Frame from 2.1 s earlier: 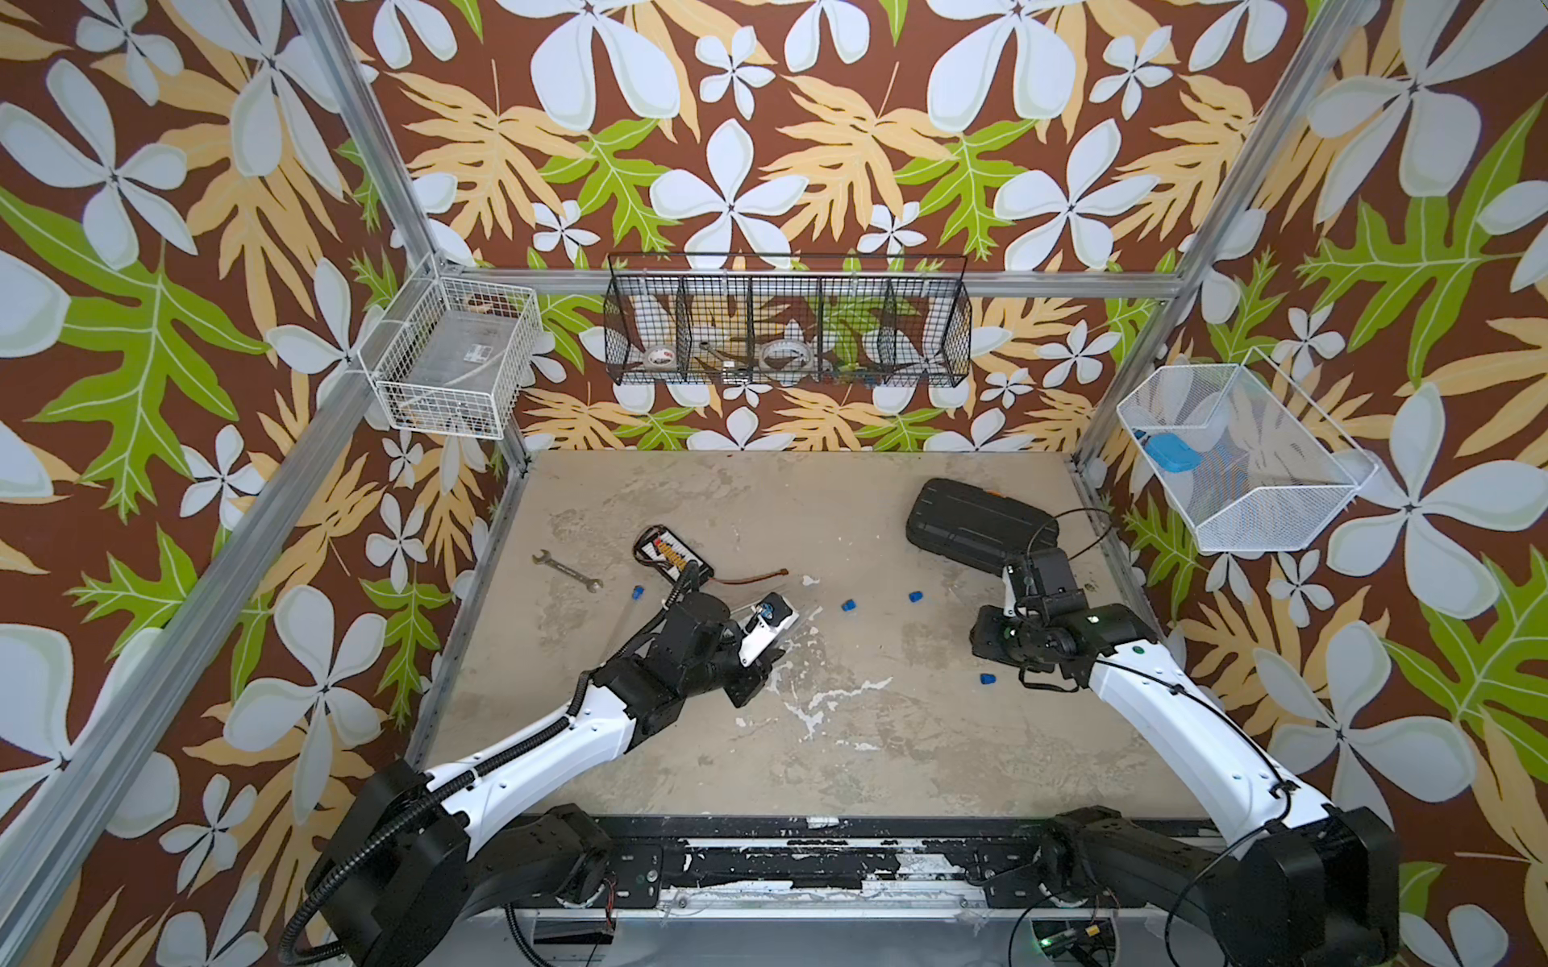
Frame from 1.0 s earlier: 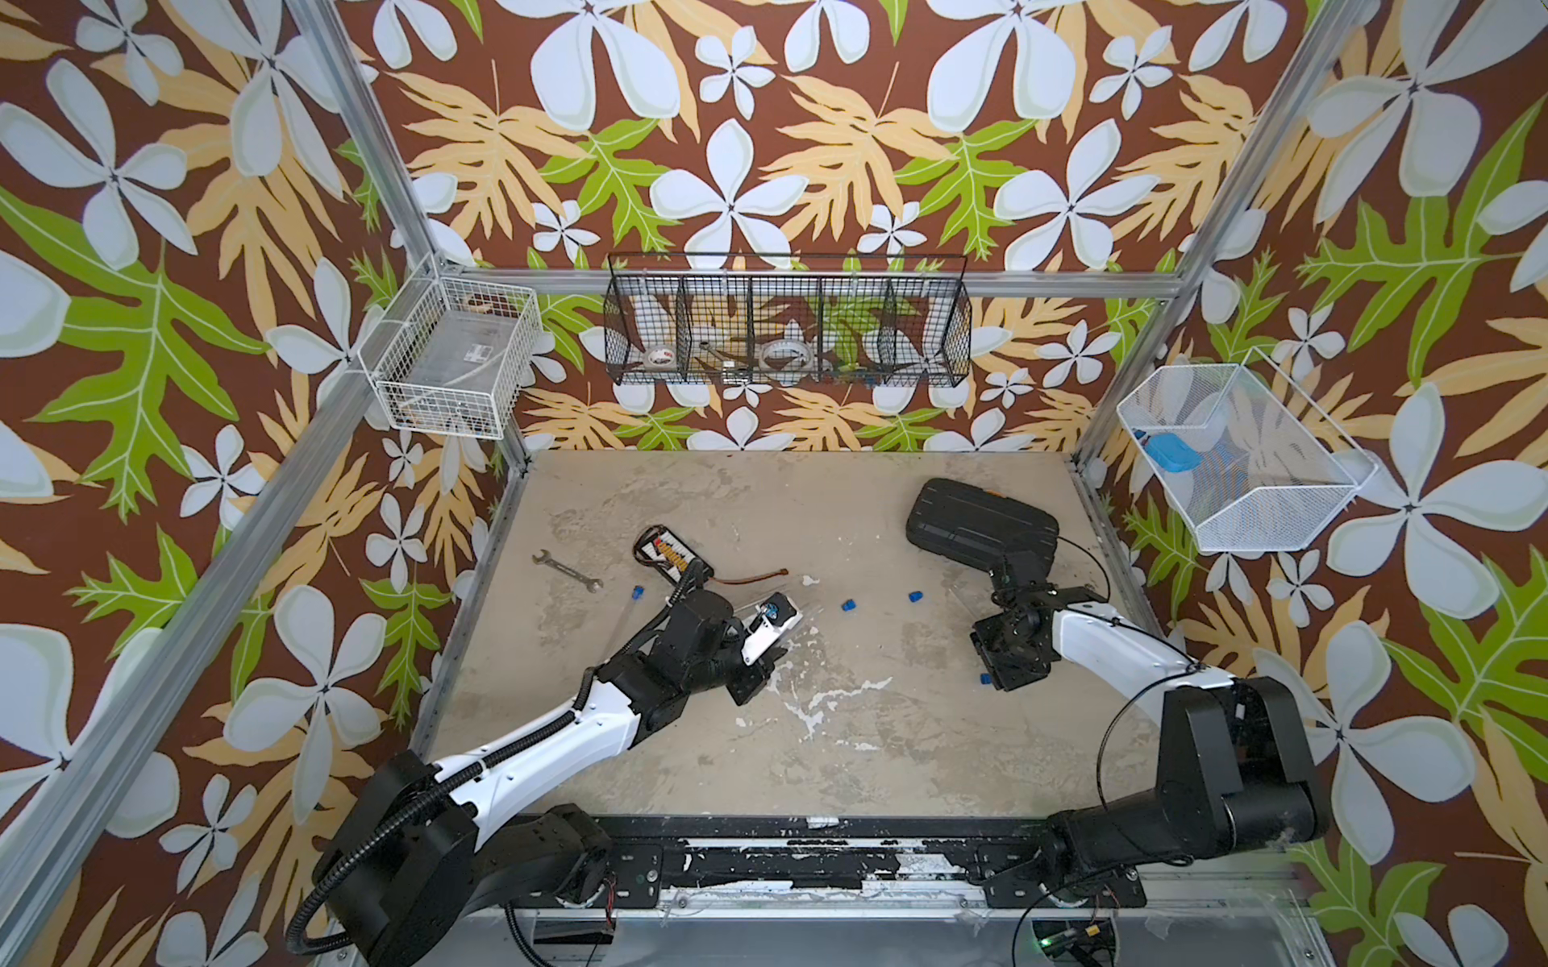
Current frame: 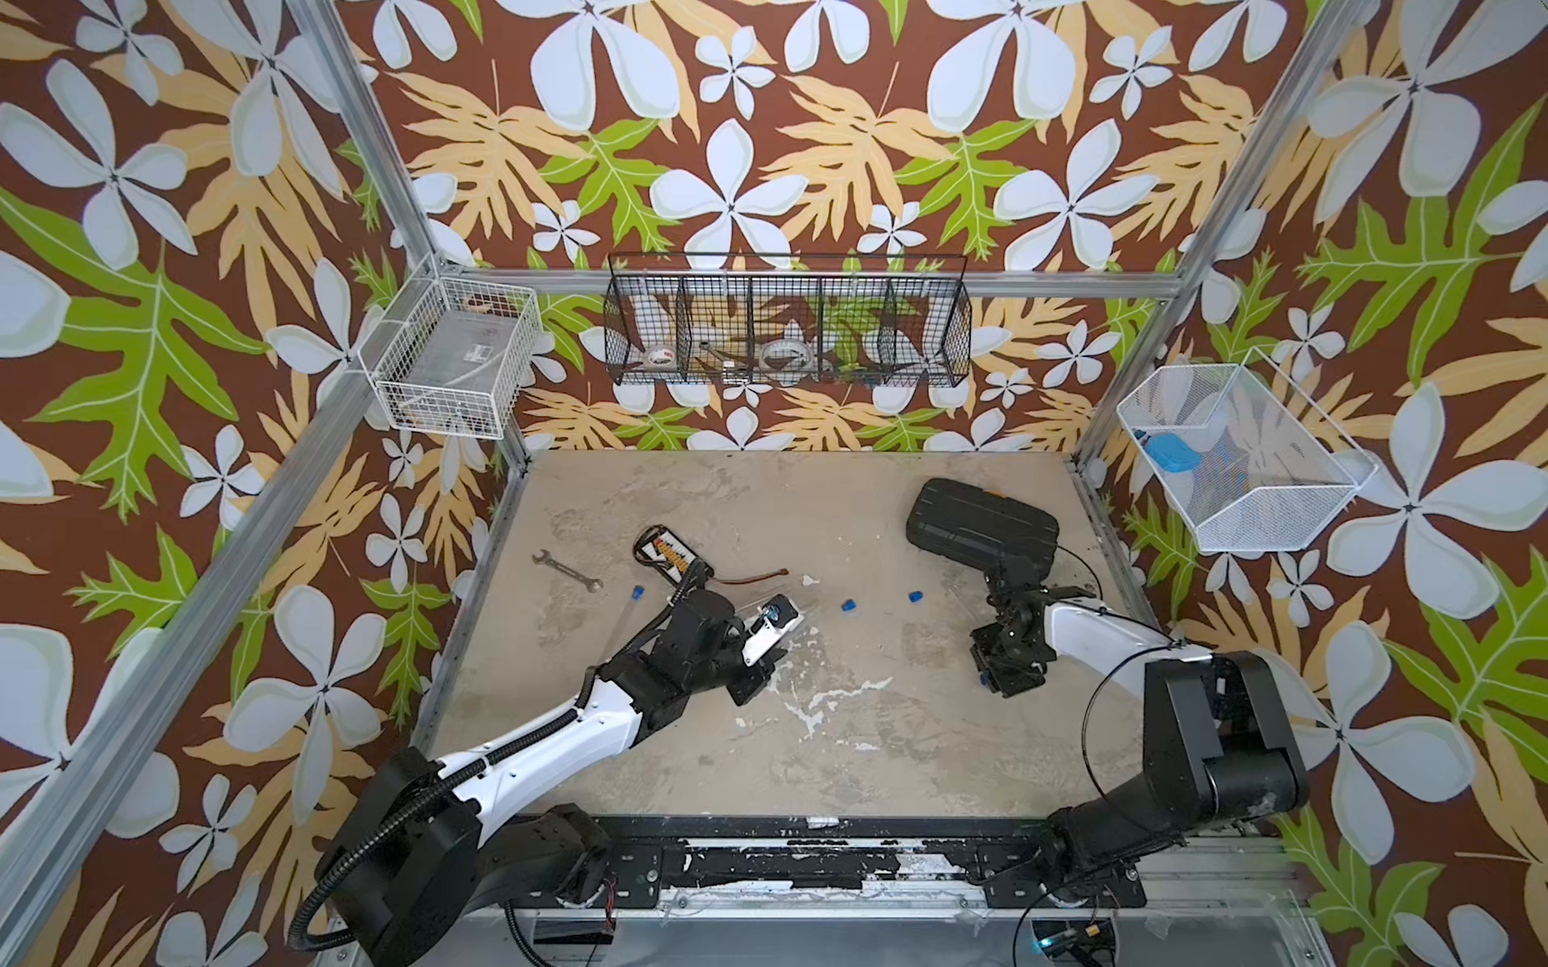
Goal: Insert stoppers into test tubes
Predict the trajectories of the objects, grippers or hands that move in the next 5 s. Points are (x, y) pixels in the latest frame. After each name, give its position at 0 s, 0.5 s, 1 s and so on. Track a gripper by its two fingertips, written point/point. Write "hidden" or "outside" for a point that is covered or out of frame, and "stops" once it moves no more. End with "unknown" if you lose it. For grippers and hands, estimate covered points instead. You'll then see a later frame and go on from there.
blue stopper: (987, 679) (987, 679) hidden hidden hidden hidden hidden hidden hidden hidden (854, 708)
robot's left gripper: (779, 644)/(784, 653) (778, 645)/(784, 654) (766, 634)/(772, 642) (755, 624)/(763, 631) (743, 626)/(751, 633) stops
robot's right gripper: (984, 671)/(992, 686) (986, 676)/(991, 685) (990, 660)/(993, 666) (920, 625)/(926, 627) (863, 696)/(866, 689) (856, 711)/(857, 701) stops

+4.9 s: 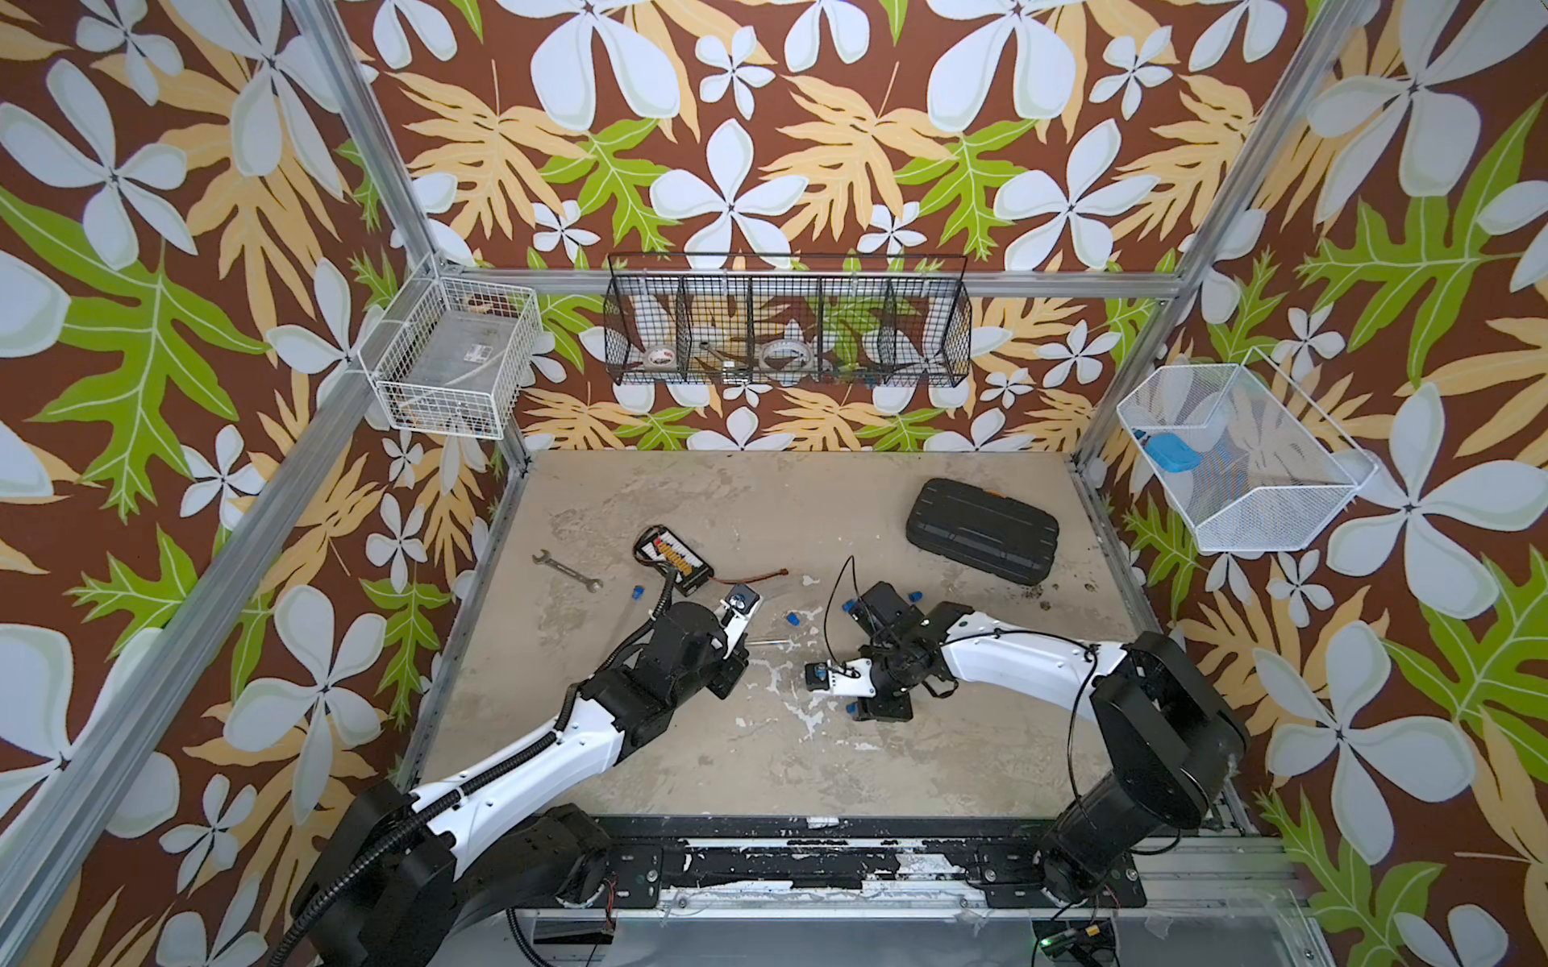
blue stopper: (854, 708) (854, 708) (854, 708) (854, 708) (854, 708) (856, 703) (865, 687) (865, 680) (850, 674) (836, 668) (833, 675)
clear test tube: (757, 643) (757, 643) (757, 643) (757, 643) (757, 643) (758, 648) (763, 671) (775, 697) stops
robot's left gripper: (735, 630)/(743, 636) (736, 630)/(744, 636) (737, 630)/(745, 637) (737, 630)/(745, 637) (737, 630)/(745, 637) (736, 627)/(743, 634) (750, 645)/(756, 654) (772, 666)/(774, 677) stops
robot's right gripper: (858, 720)/(855, 696) (860, 719)/(858, 700) (861, 718)/(859, 701) (860, 717)/(858, 702) (859, 716)/(857, 706) (859, 706)/(858, 699) (877, 699)/(877, 693) (867, 686)/(867, 680) (851, 677)/(852, 671) (842, 675)/(842, 669) (836, 678)/(837, 673)

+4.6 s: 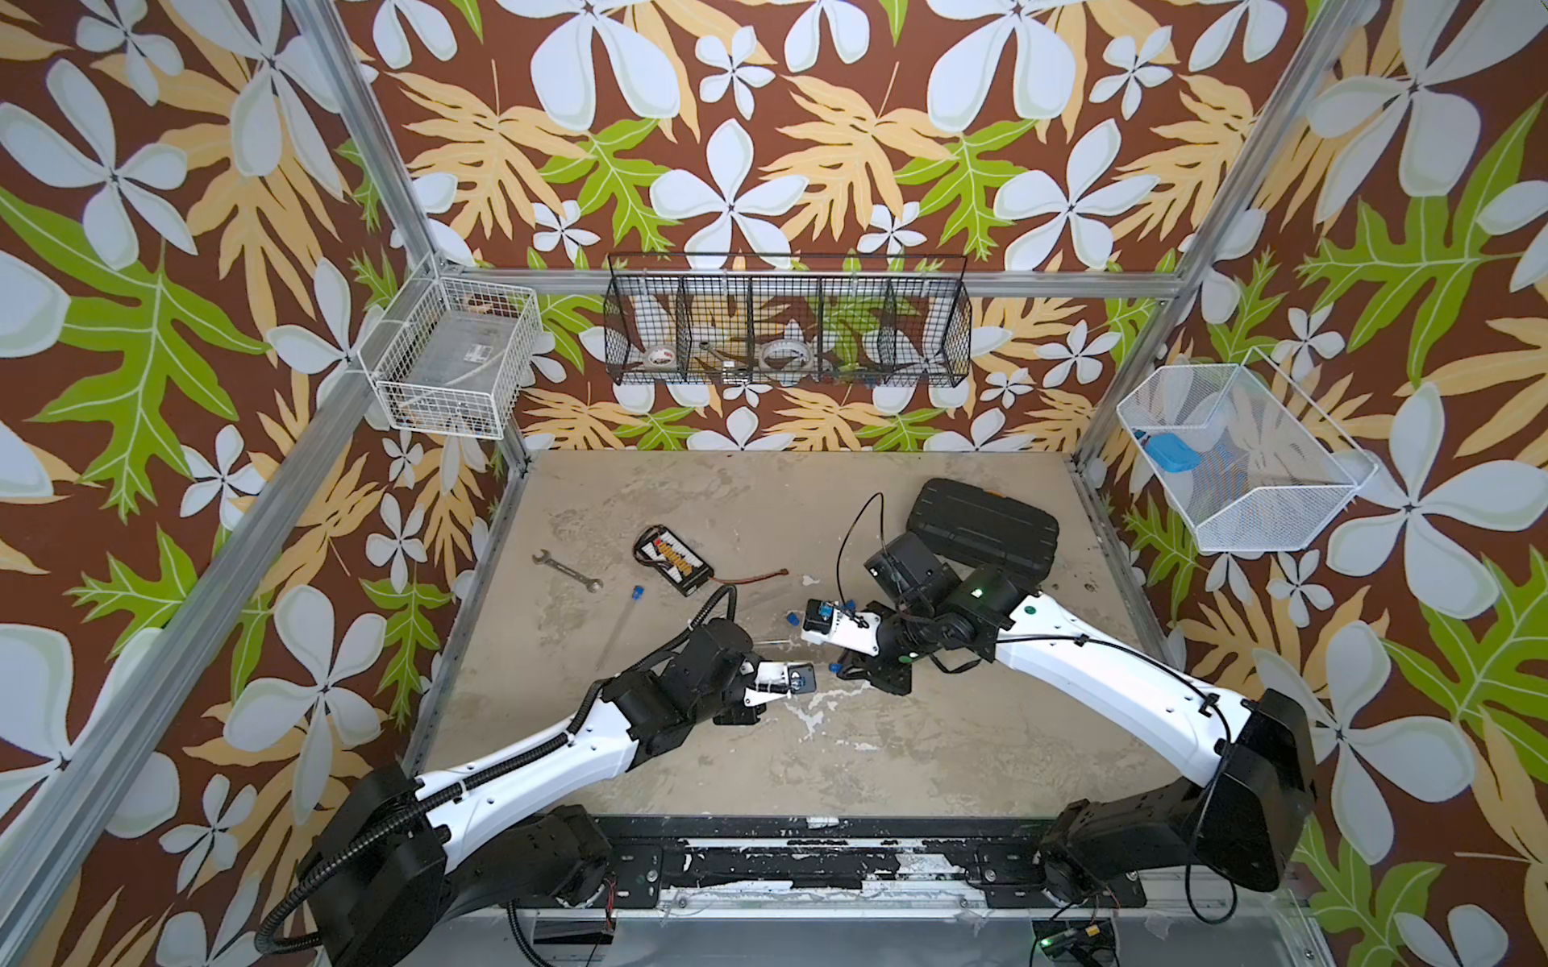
blue stopper: (835, 667) (833, 676) (828, 685) (819, 693) (824, 706) (829, 703) (823, 692) (817, 682) (713, 604) (679, 608) (663, 609)
clear test tube: (779, 703) (783, 705) (784, 707) (778, 711) (781, 718) (785, 713) (779, 703) (774, 694) (685, 636) (655, 641) (641, 643)
robot's left gripper: (768, 664)/(769, 674) (767, 666)/(767, 677) (765, 661)/(764, 671) (764, 671)/(764, 682) (761, 669)/(761, 680) (774, 678)/(773, 689) (753, 692)/(755, 703) (758, 697)/(760, 708) (678, 656)/(685, 661) (636, 661)/(644, 665) (629, 657)/(640, 663)
robot's right gripper: (840, 675)/(841, 669) (837, 680)/(837, 674) (830, 684)/(831, 679) (822, 697)/(823, 693) (813, 696)/(815, 689) (836, 636)/(848, 612) (870, 633)/(886, 612) (866, 667)/(874, 636) (868, 648)/(881, 622) stops

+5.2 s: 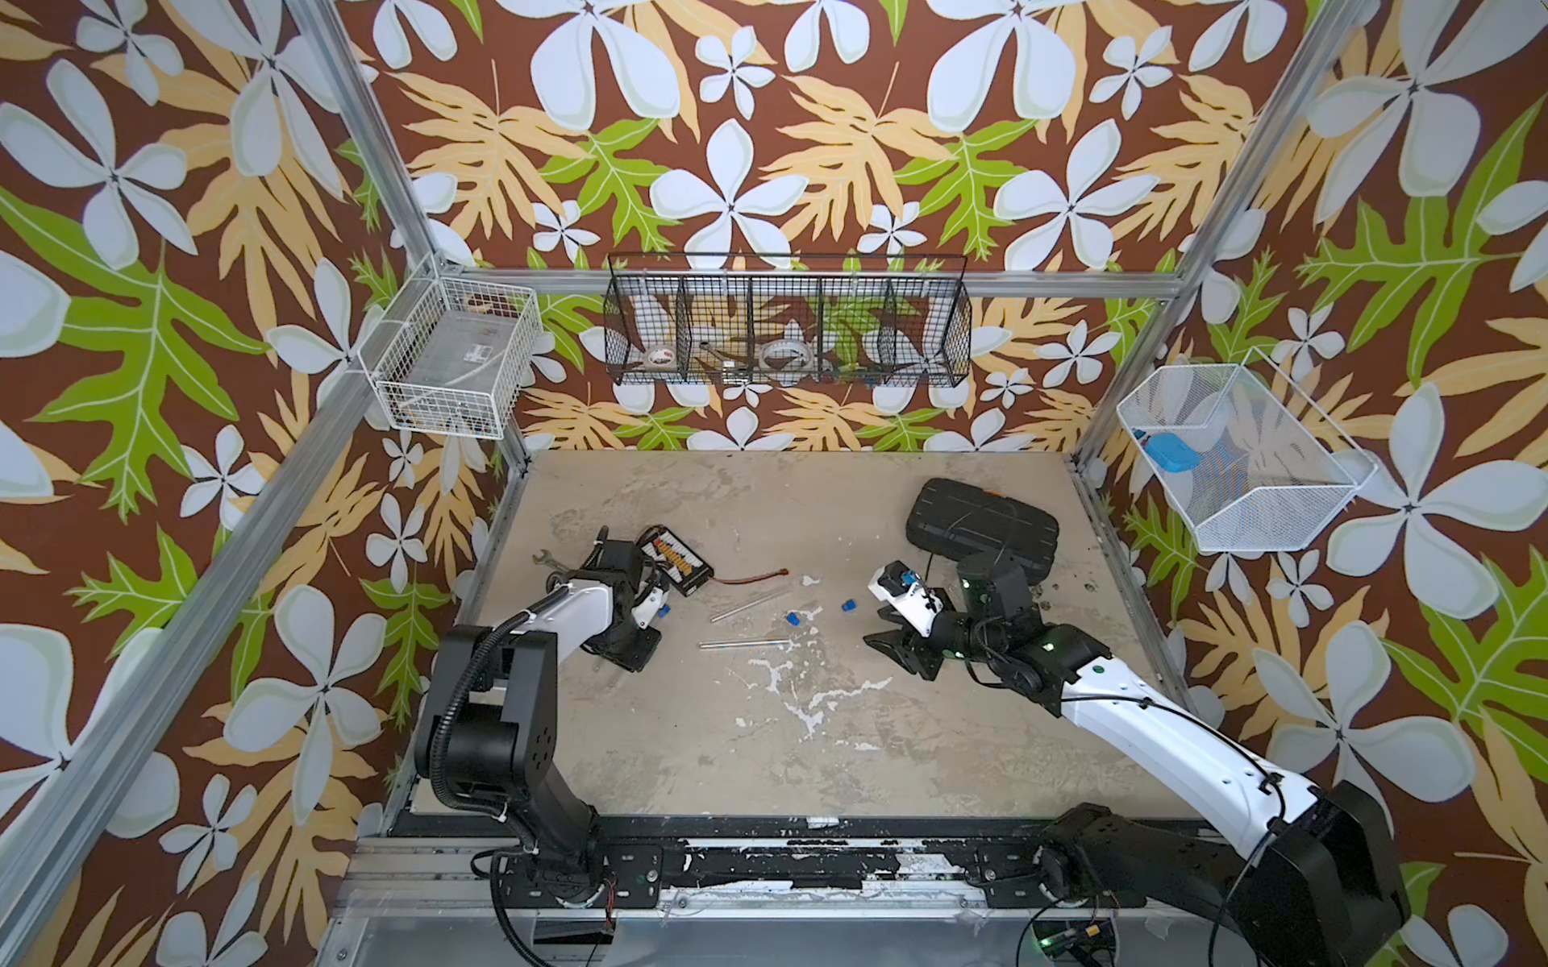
clear test tube: (747, 645) (747, 645) (747, 645) (747, 645) (747, 645) (747, 645) (747, 645) (750, 648) (754, 651) (765, 656) (777, 658)
robot's left gripper: (625, 656)/(640, 664) (619, 641)/(641, 653) (667, 607)/(683, 624) (733, 629)/(739, 651) (741, 631)/(745, 654) (740, 638)/(745, 659) (741, 646)/(745, 659) (741, 657)/(743, 666) (746, 651)/(749, 660) (776, 639)/(779, 649) (794, 638)/(796, 648)
robot's right gripper: (866, 639)/(878, 615) (868, 640)/(881, 616) (875, 635)/(893, 614) (892, 627)/(913, 608) (894, 628)/(916, 609) (896, 628)/(917, 610) (897, 630)/(918, 612) (898, 632)/(919, 613) (909, 623)/(933, 610) (881, 610)/(905, 607) (839, 622)/(859, 621)

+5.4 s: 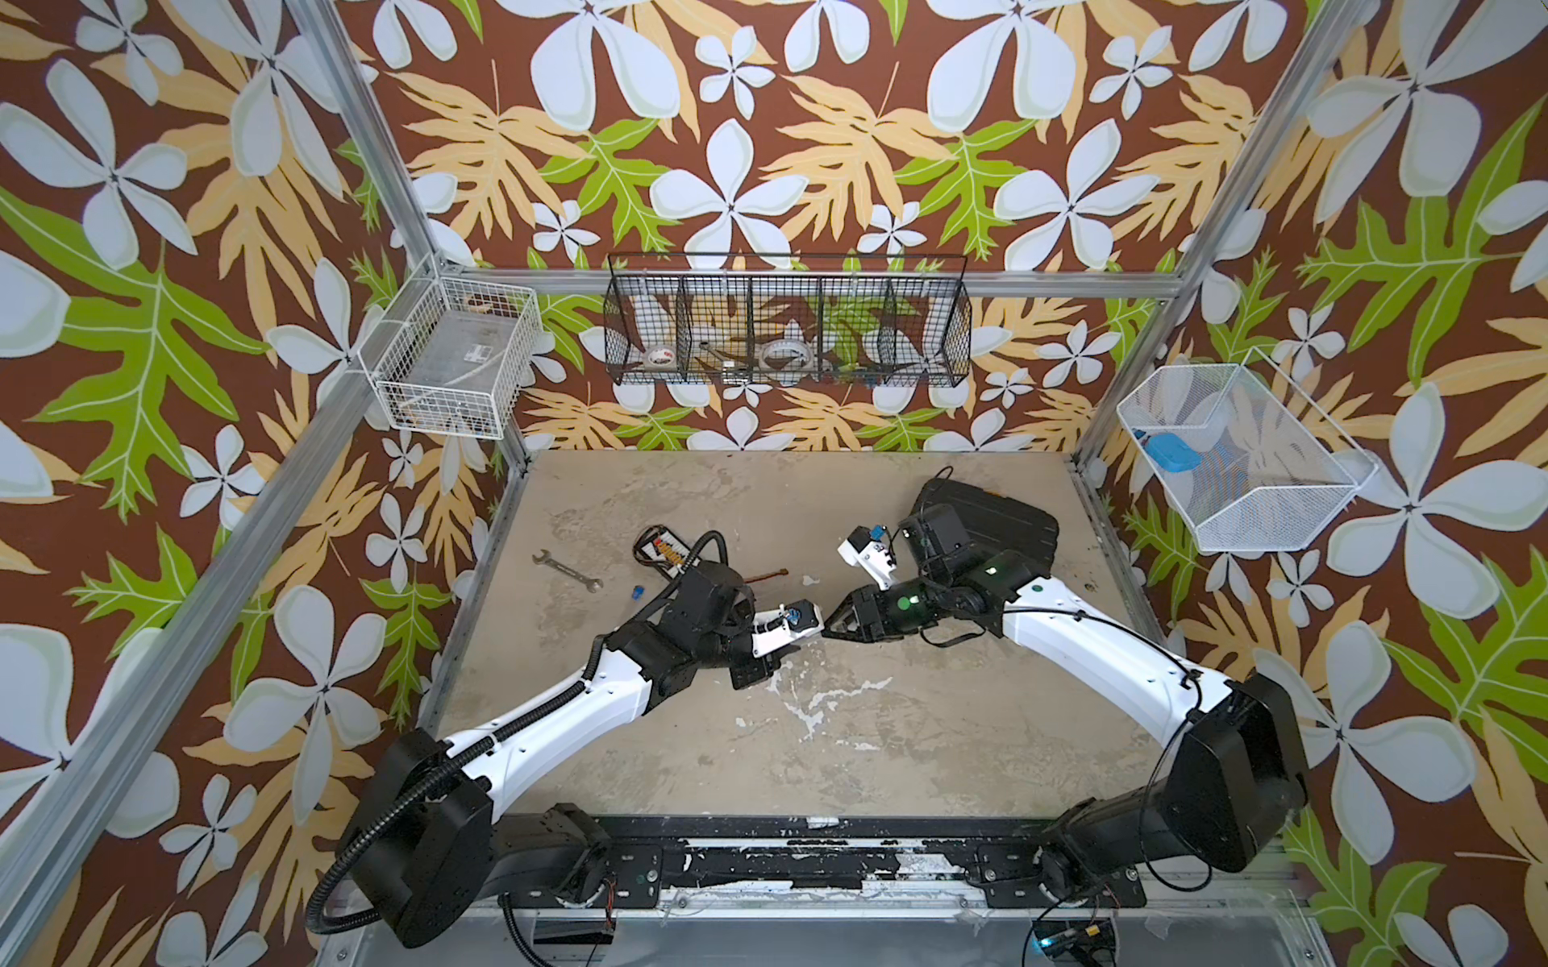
clear test tube: (779, 658) (779, 658) (779, 658) (776, 662) (773, 665) (772, 665) (762, 634) (759, 613) stops
robot's left gripper: (795, 638)/(797, 649) (794, 638)/(797, 648) (793, 637)/(796, 648) (788, 638)/(793, 658) (785, 646)/(789, 660) (784, 646)/(787, 656) (768, 630)/(773, 639) (753, 612)/(760, 620) stops
robot's right gripper: (822, 632)/(836, 631) (818, 633)/(827, 633) (818, 634)/(824, 634) (816, 636)/(821, 636) (813, 640)/(818, 640) (810, 631)/(823, 633) (853, 605)/(870, 593) (871, 627)/(877, 595) (858, 621)/(857, 593) stops

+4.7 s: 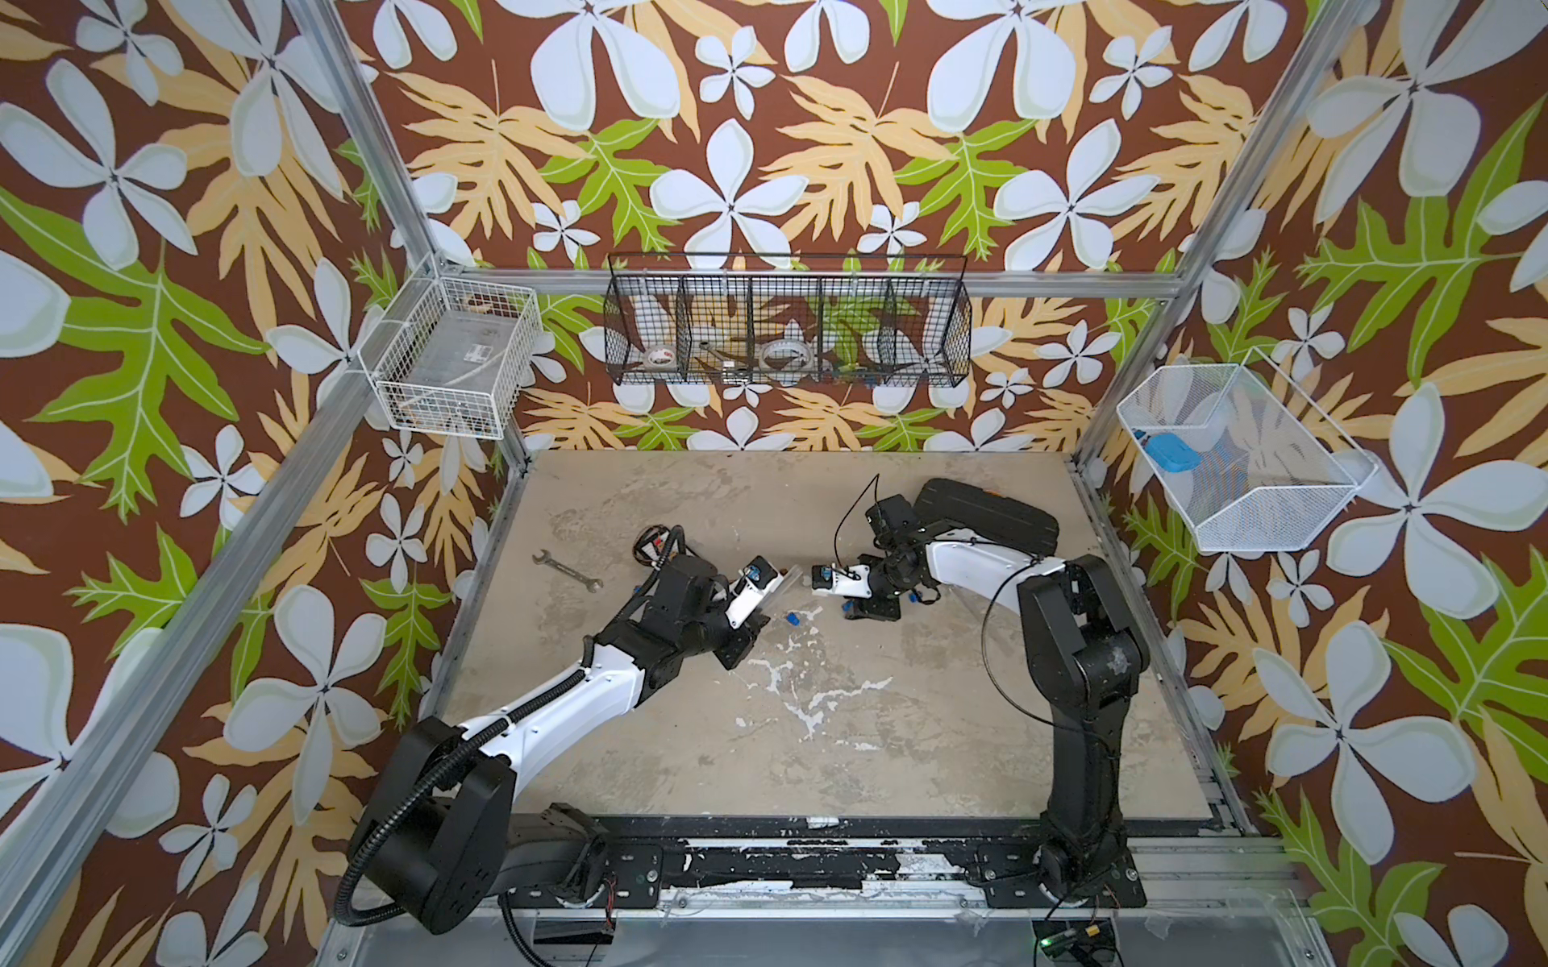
blue stopper: (849, 604) (849, 604) (849, 602) (851, 595) hidden hidden (848, 702) stops
clear test tube: (762, 602) (762, 602) (762, 602) (761, 608) (746, 625) stops
robot's right gripper: (849, 617)/(848, 598) (850, 619)/(849, 604) (848, 614)/(847, 605) (851, 598)/(851, 591) (849, 683)/(848, 673) (846, 707)/(845, 697) (848, 714)/(847, 698) (855, 715)/(853, 696) (854, 714)/(853, 698) (853, 712)/(851, 701) (853, 698)/(852, 690)

